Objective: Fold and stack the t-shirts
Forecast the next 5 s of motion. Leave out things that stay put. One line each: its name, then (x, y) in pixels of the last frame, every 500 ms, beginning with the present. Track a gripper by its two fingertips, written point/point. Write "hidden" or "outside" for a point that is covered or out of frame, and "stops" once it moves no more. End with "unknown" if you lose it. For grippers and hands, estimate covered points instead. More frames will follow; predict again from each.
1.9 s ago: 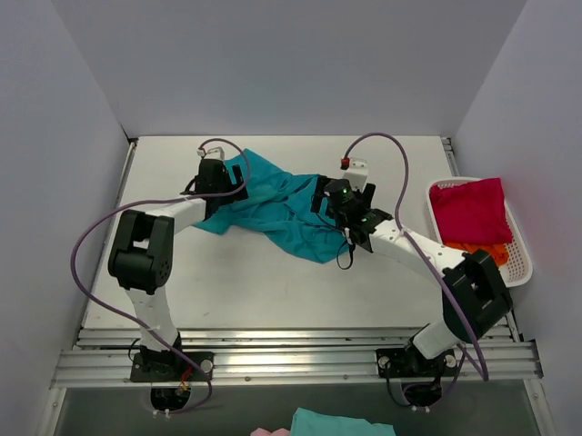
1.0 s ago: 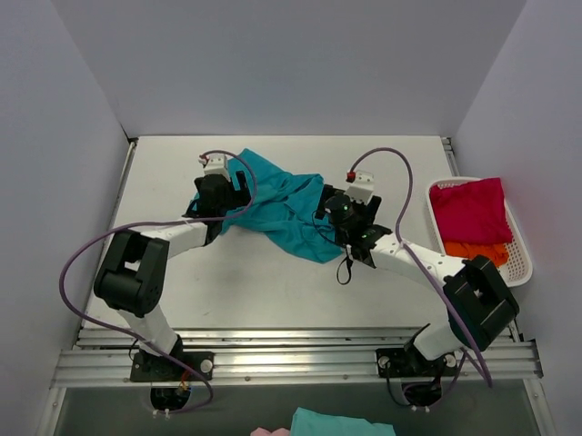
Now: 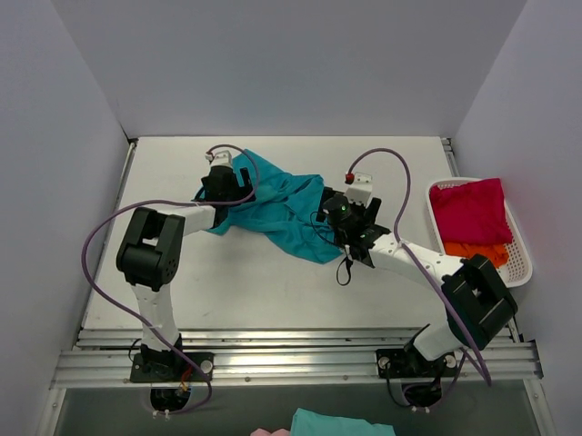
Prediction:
teal t-shirt: (276, 206) (276, 206) (276, 206) (276, 206) (276, 206) (276, 206) (276, 206) (276, 207) (277, 209) (298, 193) (263, 233)
left gripper: (216, 171)/(244, 168) (218, 172)/(245, 170) (222, 172)/(241, 170) (229, 172)/(233, 171) (227, 171)/(231, 170) (221, 173)/(225, 171) (221, 173)/(224, 171) (219, 172)/(223, 171) (214, 172)/(218, 170) (207, 154)/(211, 154) (163, 160)/(169, 162)
right gripper: (327, 188)/(376, 199) (326, 188)/(375, 198) (325, 189)/(374, 199) (317, 189)/(365, 197) (276, 189)/(322, 190) (267, 186)/(310, 185) (271, 180)/(303, 179) (286, 181)/(290, 181) (292, 180)/(297, 180) (339, 157)/(343, 157) (355, 172)/(359, 170)

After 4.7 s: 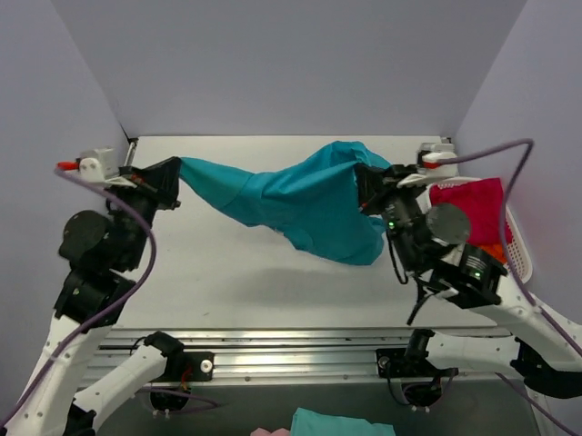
teal t-shirt: (298, 201) (239, 256) (202, 292) (212, 287) (243, 261) (238, 251) (232, 254) (232, 231) stops
left gripper: (176, 157)/(181, 160) (155, 161)/(160, 164) (166, 163)/(171, 165) (245, 157)/(249, 160) (221, 148)/(227, 151) (171, 144)/(178, 146) (214, 162)/(218, 162) (212, 144)/(217, 144) (216, 160)/(220, 160) stops
right gripper: (356, 165)/(360, 163) (354, 176)/(359, 174) (333, 191)/(349, 187) (270, 216)/(319, 204) (329, 174)/(385, 187) (336, 176)/(391, 189) (332, 181)/(386, 193) (311, 194)/(363, 202) (270, 220)/(315, 219) (257, 225)/(300, 222) (263, 226)/(292, 223)

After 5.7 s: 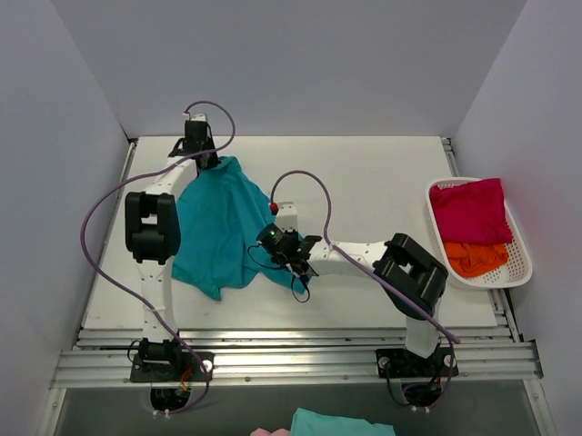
teal t-shirt: (231, 232) (238, 227) (266, 227) (292, 239) (310, 283) (307, 268) (299, 250) (300, 228) (301, 213) stops
left gripper: (213, 163)/(217, 163) (209, 144)/(214, 143) (161, 159)/(166, 160) (112, 184)/(118, 188) (173, 172)/(179, 176) (220, 169)/(225, 170) (241, 159)/(246, 158) (217, 132)/(239, 131) (186, 111)/(224, 108) (208, 142)/(244, 138) (222, 160)/(249, 156)
right gripper: (276, 227)/(280, 226) (304, 192)/(309, 192) (398, 195)/(403, 191) (484, 202)/(490, 197) (414, 161)/(419, 156) (367, 168)/(372, 166) (346, 177)/(351, 177) (364, 148)/(391, 154) (372, 125)/(416, 137) (365, 148)/(409, 161) (366, 153)/(412, 168)

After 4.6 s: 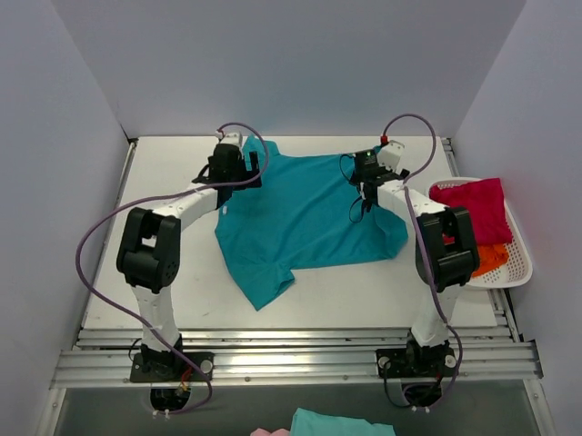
teal t-shirt: (301, 213) (301, 213) (285, 211) (280, 211) (279, 211) (284, 209) stops
left gripper: (221, 154)/(254, 152) (223, 163)/(247, 157) (200, 158)/(224, 151) (193, 157)/(216, 150) (192, 157)/(215, 150) (191, 156)/(214, 149) (190, 156)/(214, 149) (184, 160)/(209, 152) (177, 172)/(208, 163) (206, 221)/(239, 215) (221, 257)/(252, 251)
right gripper: (363, 158)/(406, 171) (367, 151)/(414, 167) (362, 158)/(406, 172) (342, 159)/(383, 170) (333, 161)/(374, 169) (347, 158)/(389, 169) (367, 160)/(410, 172) (375, 157)/(419, 170) (361, 160)/(409, 175) (365, 191)/(414, 212) (364, 206)/(414, 229)

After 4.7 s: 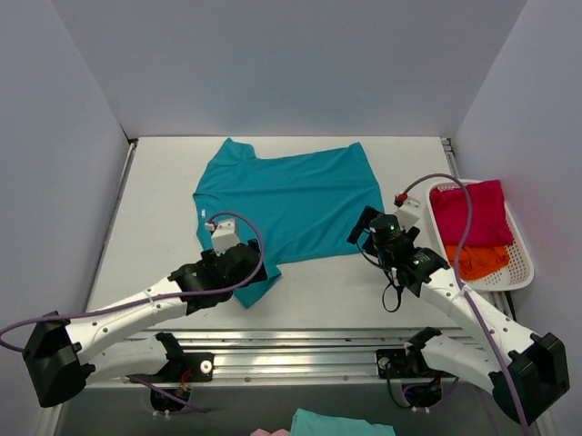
left gripper: (220, 245)/(254, 240) (222, 269)/(250, 262) (229, 283)/(249, 277) (245, 283)/(250, 281) (230, 275)/(235, 273) (217, 267)/(221, 266) (214, 263)/(218, 262) (212, 262)/(217, 261) (209, 262)/(214, 261) (223, 237)/(228, 236) (229, 225)/(233, 224)
right gripper: (367, 206)/(416, 230) (362, 207)/(411, 228) (358, 207)/(407, 226) (358, 208)/(407, 227) (362, 217)/(404, 237) (366, 224)/(400, 245) (372, 224)/(395, 243) (378, 240)/(383, 242) (383, 243)/(388, 246) (380, 221)/(384, 224) (372, 206)/(376, 209)

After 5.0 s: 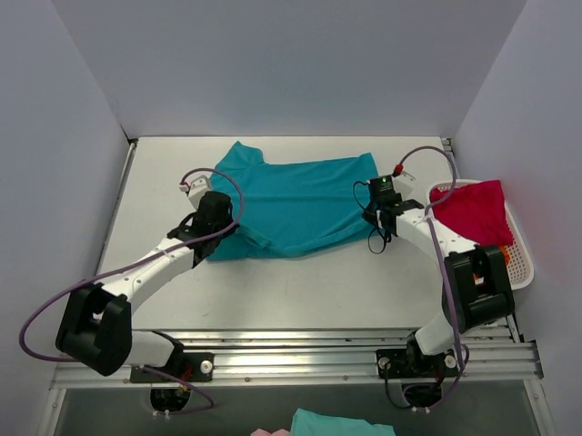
teal t-shirt: (289, 204) (291, 199) (292, 194) stops
left gripper: (229, 224)/(234, 223) (228, 203)/(232, 201) (220, 177)/(228, 171) (196, 156)/(217, 140) (190, 165)/(213, 150) (194, 189)/(216, 176) (197, 192)/(217, 180) (200, 195)/(219, 183) (210, 189)/(214, 186) (207, 189)/(210, 186) (213, 189)/(216, 186)
right gripper: (371, 205)/(376, 208) (369, 190)/(373, 193) (366, 171)/(380, 180) (368, 154)/(403, 179) (369, 162)/(404, 188) (364, 184)/(400, 209) (372, 183)/(405, 207) (381, 182)/(411, 205) (387, 192)/(391, 195) stops

